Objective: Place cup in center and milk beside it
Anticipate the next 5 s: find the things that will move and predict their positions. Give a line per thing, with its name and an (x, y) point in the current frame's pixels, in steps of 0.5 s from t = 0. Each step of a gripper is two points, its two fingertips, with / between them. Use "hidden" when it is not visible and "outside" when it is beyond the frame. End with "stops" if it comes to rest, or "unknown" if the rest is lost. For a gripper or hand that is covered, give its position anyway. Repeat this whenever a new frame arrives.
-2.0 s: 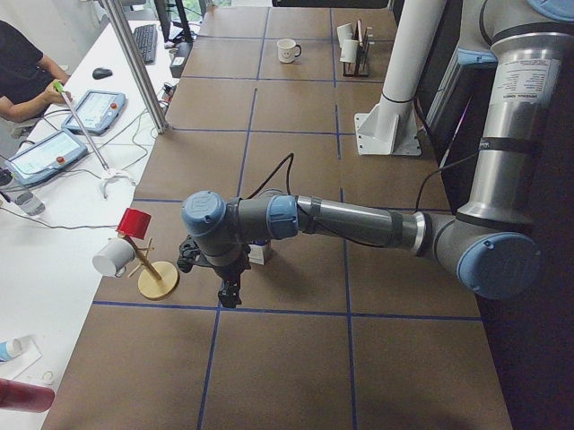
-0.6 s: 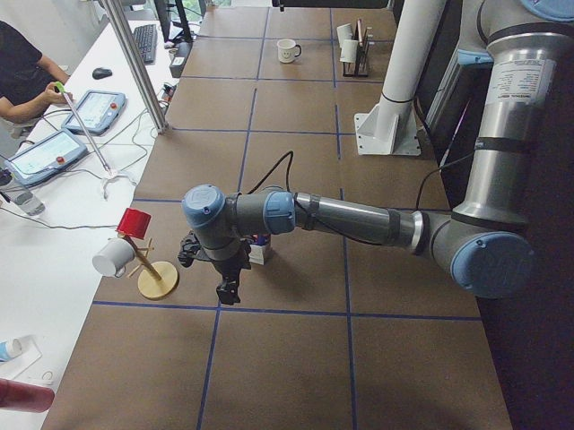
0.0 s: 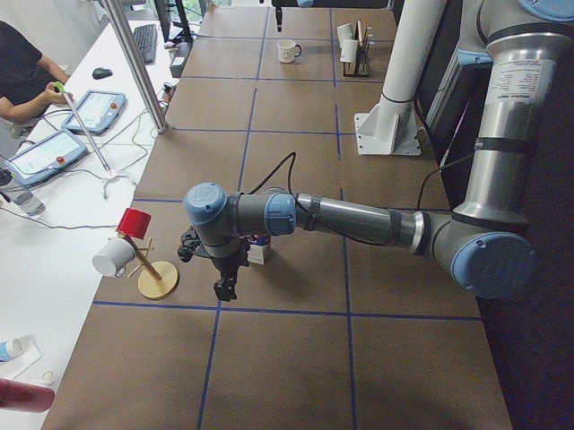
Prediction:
white mug: (288, 51) (284, 52) (280, 54) (276, 55) (268, 80) (260, 108) (258, 113) stops
left gripper: (224, 300)/(227, 295) (224, 298)/(227, 293) (224, 296)/(226, 291) (223, 294)/(226, 289) (223, 292)/(226, 287) (222, 290)/(225, 285) (222, 282)/(225, 276) (226, 267)/(229, 261) (231, 250)/(234, 245) (236, 234)/(238, 228) (243, 233)/(246, 227)
right gripper: (279, 31)/(279, 29) (277, 37)/(277, 34) (275, 43)/(275, 40) (273, 49)/(273, 46) (266, 73)/(266, 70) (259, 99)/(259, 95) (256, 103)/(256, 100) (255, 90)/(255, 86) (254, 71)/(254, 68) (253, 53)/(253, 49) (253, 53)/(253, 50)

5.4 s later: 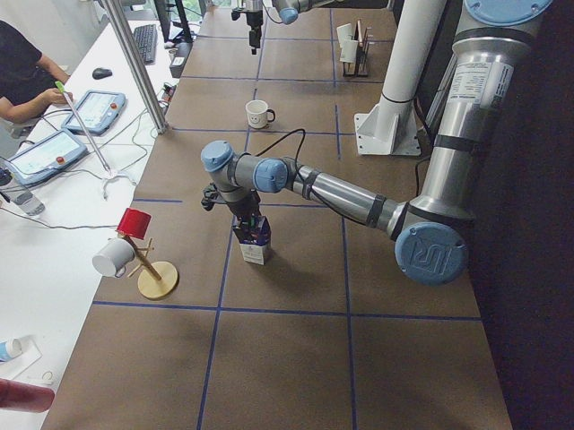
blue and white milk carton: (256, 240) (264, 191) (272, 141) (273, 123) (272, 120) stops
left gripper: (249, 233)/(251, 226) (259, 179)/(260, 173) (268, 124)/(269, 120) (271, 106)/(271, 102) (268, 105)/(269, 100) (263, 106)/(264, 102) (258, 108)/(258, 104) (238, 168)/(240, 163) (215, 244)/(217, 239) (209, 283)/(211, 278) (219, 288)/(221, 283)

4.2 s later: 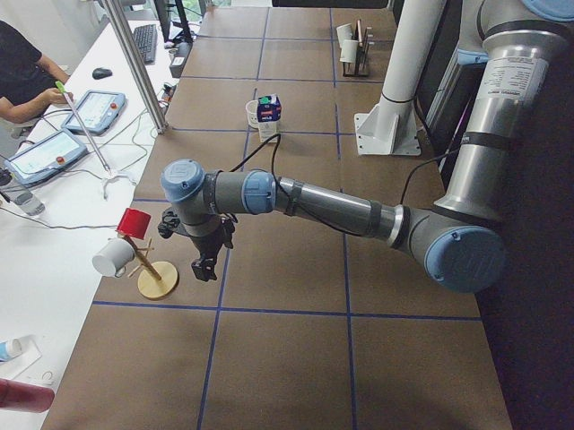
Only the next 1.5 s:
left gripper: (204, 280)/(206, 275) (213, 285)/(216, 280) (223, 291)/(226, 285) (231, 295)/(234, 289)

